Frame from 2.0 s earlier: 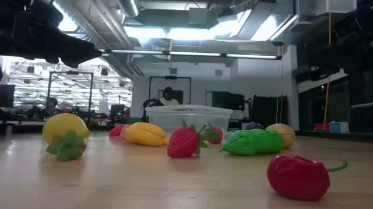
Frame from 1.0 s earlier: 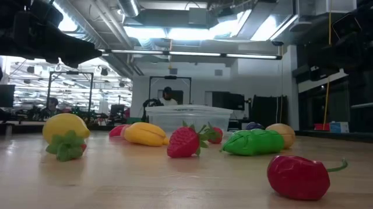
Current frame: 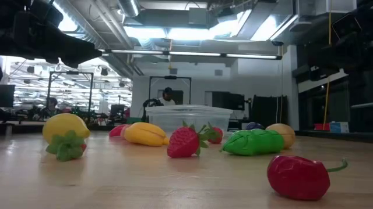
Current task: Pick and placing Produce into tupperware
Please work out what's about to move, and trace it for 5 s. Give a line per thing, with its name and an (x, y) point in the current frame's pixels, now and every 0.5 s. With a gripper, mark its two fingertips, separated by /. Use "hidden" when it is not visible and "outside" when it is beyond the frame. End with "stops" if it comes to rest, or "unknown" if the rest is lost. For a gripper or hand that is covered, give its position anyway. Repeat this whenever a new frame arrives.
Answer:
robot's left gripper: (102, 54)/(94, 48) (102, 54)/(94, 48) (102, 54)/(94, 49) (102, 54)/(94, 48) (102, 54)/(94, 48) (102, 55)/(95, 48) (102, 54)/(94, 49) (102, 54)/(94, 48) (98, 53)/(88, 44) (92, 44)/(89, 42) (92, 41)/(92, 41)
robot's right gripper: (308, 57)/(307, 58) (308, 57)/(307, 58) (308, 57)/(307, 58) (308, 57)/(307, 58) (308, 57)/(307, 58) (308, 57)/(307, 58) (308, 57)/(307, 58) (302, 59)/(301, 60) (301, 47)/(299, 48) (300, 48)/(299, 48) (300, 40)/(299, 40)

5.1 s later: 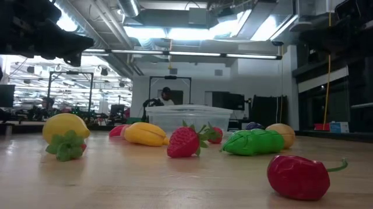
robot's left gripper: (94, 44)/(93, 44) (109, 38)/(109, 38) (112, 39)/(112, 39) (101, 39)/(101, 39) (108, 47)/(108, 47) (112, 49)/(110, 48) (114, 48)/(111, 47) (117, 48)/(113, 47) (112, 56)/(104, 53) (105, 57)/(91, 49) (86, 81)/(57, 74)
robot's right gripper: (300, 35)/(300, 35) (287, 33)/(287, 33) (284, 28)/(284, 28) (288, 31)/(287, 32) (286, 27)/(286, 27) (296, 23)/(296, 23) (304, 19)/(304, 19) (304, 18)/(303, 19) (304, 18)/(302, 19) (303, 15)/(301, 16) (302, 15)/(300, 16)

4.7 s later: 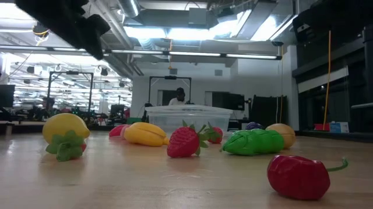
yellow lemon: (65, 129) (65, 129) (65, 129) (64, 129) (63, 129) (64, 129) (67, 129) (64, 127) (97, 62) (113, 33) (114, 24)
robot's left gripper: (101, 60)/(80, 50) (85, 81)/(57, 72) (83, 102)/(55, 99) (81, 115)/(54, 115) (78, 132)/(49, 135) (80, 135)/(52, 138) (80, 135)/(56, 138) (78, 130)/(53, 131) (107, 68)/(92, 60) (123, 40)/(114, 34) (138, 35)/(131, 27)
robot's right gripper: (303, 15)/(301, 16) (302, 15)/(300, 16) (302, 16)/(301, 17) (302, 16)/(301, 17) (302, 17)/(301, 18) (303, 17)/(301, 18) (303, 17)/(301, 18) (303, 17)/(301, 18) (303, 20)/(302, 21) (304, 21)/(302, 22) (305, 26)/(304, 26)

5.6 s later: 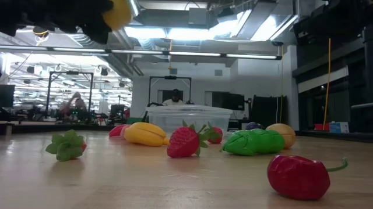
yellow lemon: (115, 13) (123, 14) (159, 45) (191, 76) (185, 91) (185, 102) (188, 108) (190, 113) (191, 117) (191, 121) (191, 126)
robot's left gripper: (127, 18)/(113, 5) (133, 17)/(118, 4) (170, 59)/(165, 53) (194, 85)/(194, 87) (187, 97)/(187, 98) (189, 97)/(188, 98) (191, 110)/(190, 111) (192, 115)/(191, 117) (192, 115)/(191, 117) (193, 121)/(192, 124) (191, 125)/(190, 128)
robot's right gripper: (305, 25)/(303, 26) (305, 24)/(303, 25) (305, 24)/(303, 25) (305, 24)/(303, 25) (304, 23)/(303, 24) (298, 24)/(297, 25) stops

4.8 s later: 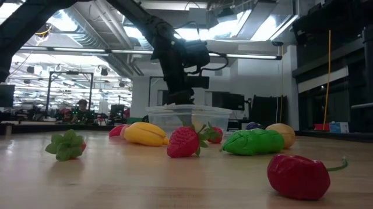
yellow lemon: (192, 125) (190, 127) (188, 128) (181, 128) (174, 128) (170, 128) stops
robot's left gripper: (191, 125)/(190, 128) (191, 123)/(190, 127) (185, 120)/(183, 126) (188, 76)/(189, 77) (181, 49)/(182, 43) (148, 50)/(144, 42) (120, 40)/(109, 28) (112, 34)/(95, 19) (111, 34)/(92, 18) stops
robot's right gripper: (297, 23)/(296, 24) (298, 24)/(296, 25) (298, 24)/(296, 25) (297, 26)/(295, 27) (306, 20)/(305, 21) (294, 19)/(293, 20) (278, 18)/(276, 19) (273, 27)/(271, 28) (250, 19)/(249, 20) (257, 33)/(251, 40) (260, 67)/(242, 74)

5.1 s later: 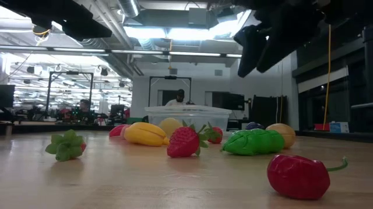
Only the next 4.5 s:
green pea pod: (254, 142) (254, 142) (255, 142) (257, 138) (256, 126) (254, 114) (253, 90) (252, 46) (270, 43) (290, 41)
robot's right gripper: (261, 72)/(242, 77) (265, 90)/(238, 92) (273, 133)/(245, 127) (274, 158)/(248, 147) (269, 166)/(253, 158) (266, 154)/(253, 149) (238, 81)/(232, 83) (245, 43)/(240, 48) (264, 34)/(258, 42) (285, 30)/(278, 38)

